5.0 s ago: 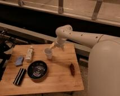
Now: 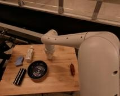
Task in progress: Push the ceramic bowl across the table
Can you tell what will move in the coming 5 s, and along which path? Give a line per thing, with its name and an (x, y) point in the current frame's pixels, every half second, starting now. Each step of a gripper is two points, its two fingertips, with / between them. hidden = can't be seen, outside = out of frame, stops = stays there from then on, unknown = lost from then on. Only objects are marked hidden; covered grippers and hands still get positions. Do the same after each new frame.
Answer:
black ceramic bowl: (38, 70) (38, 70) (38, 70) (38, 70) (38, 70) (38, 70) (38, 70) (36, 71) (33, 72) (29, 74) (26, 76)
shiny black can: (20, 77) (20, 77) (20, 77) (20, 77) (20, 77) (20, 77) (20, 77) (19, 77) (19, 77) (17, 77) (14, 79)
robot's right gripper: (49, 57)/(51, 56) (48, 58)/(49, 58) (47, 59)/(49, 58) (48, 63)/(51, 63) (47, 64)/(51, 63) (47, 63)/(47, 63) (52, 65)/(53, 65) (51, 67)/(51, 67) (45, 66)/(46, 66) (40, 69)/(41, 69) (38, 70)/(38, 70)

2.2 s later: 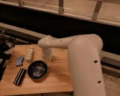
black ceramic bowl: (38, 70) (38, 70) (38, 70) (35, 72) (31, 73) (28, 75) (25, 76) (24, 77) (22, 78) (21, 79) (20, 79)
shiny black can: (20, 77) (20, 77) (20, 77) (19, 77) (19, 77) (16, 78) (13, 79) (11, 80) (10, 80) (8, 81) (7, 81)
robot's right gripper: (46, 63)/(48, 63) (49, 63)/(50, 63) (52, 67)/(54, 67) (48, 66)/(48, 66) (44, 67)/(45, 67) (40, 69)/(41, 69) (38, 70)/(38, 70) (35, 71)/(36, 71) (33, 72)/(34, 72) (31, 72)/(32, 72) (30, 72)/(31, 72)

